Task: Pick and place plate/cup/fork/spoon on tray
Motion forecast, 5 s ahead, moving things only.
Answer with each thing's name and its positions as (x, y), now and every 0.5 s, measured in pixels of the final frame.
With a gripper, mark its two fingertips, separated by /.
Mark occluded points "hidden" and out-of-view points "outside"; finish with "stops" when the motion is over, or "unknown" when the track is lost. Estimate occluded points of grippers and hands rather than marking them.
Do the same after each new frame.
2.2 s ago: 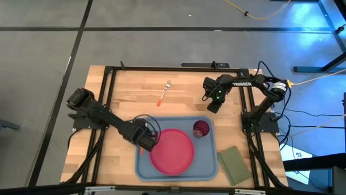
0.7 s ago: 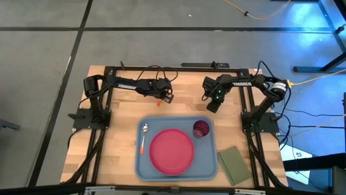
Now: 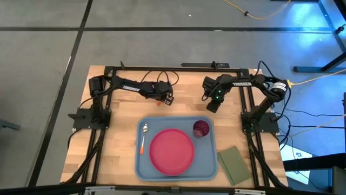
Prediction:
fork with orange handle: (164, 93) (164, 95) (166, 98) (167, 100) (168, 100) (168, 100) (168, 100) (166, 102) (164, 105) (158, 118) (151, 132)
robot's left gripper: (162, 97)/(164, 98) (164, 96)/(164, 96) (158, 106)/(158, 106) (170, 98)/(171, 98) (168, 98)/(170, 100) (167, 99)/(169, 101) (166, 102)/(168, 103) (167, 102)/(167, 102) (165, 105)/(165, 105) (158, 119)/(158, 119) (153, 130)/(153, 130)

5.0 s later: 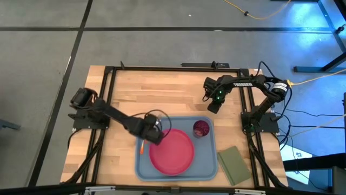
fork with orange handle: (151, 132) hidden hidden hidden hidden (148, 139) stops
robot's left gripper: (153, 130)/(154, 130) (149, 136)/(150, 136) (148, 141)/(148, 141) (148, 140)/(149, 140) (149, 138)/(151, 139) (151, 136)/(152, 136) (153, 125)/(154, 125) (163, 119)/(165, 120) (161, 123)/(163, 124) (158, 122)/(159, 123) (155, 122)/(157, 123)

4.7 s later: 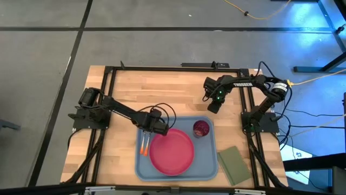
robot's left gripper: (156, 122)/(158, 123) (156, 122)/(157, 123) (163, 119)/(165, 120) (153, 137)/(154, 139) (146, 145)/(147, 147) (151, 148)/(152, 150) (147, 144)/(148, 146) (147, 131)/(148, 133) (148, 131)/(148, 133) (145, 124)/(145, 126) (141, 120)/(140, 122)
robot's right gripper: (215, 107)/(216, 107) (215, 107)/(216, 107) (216, 108)/(216, 107) (218, 109)/(219, 108) (218, 109)/(218, 108) (218, 109)/(218, 108) (220, 108)/(220, 107) (215, 97)/(215, 96) (217, 97)/(218, 97) (229, 118)/(229, 117) (229, 117)/(228, 116)

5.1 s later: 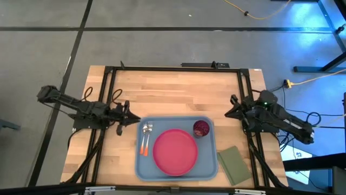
robot's right gripper: (226, 116)/(226, 115) (221, 113)/(221, 112) (218, 108)/(218, 107) stops

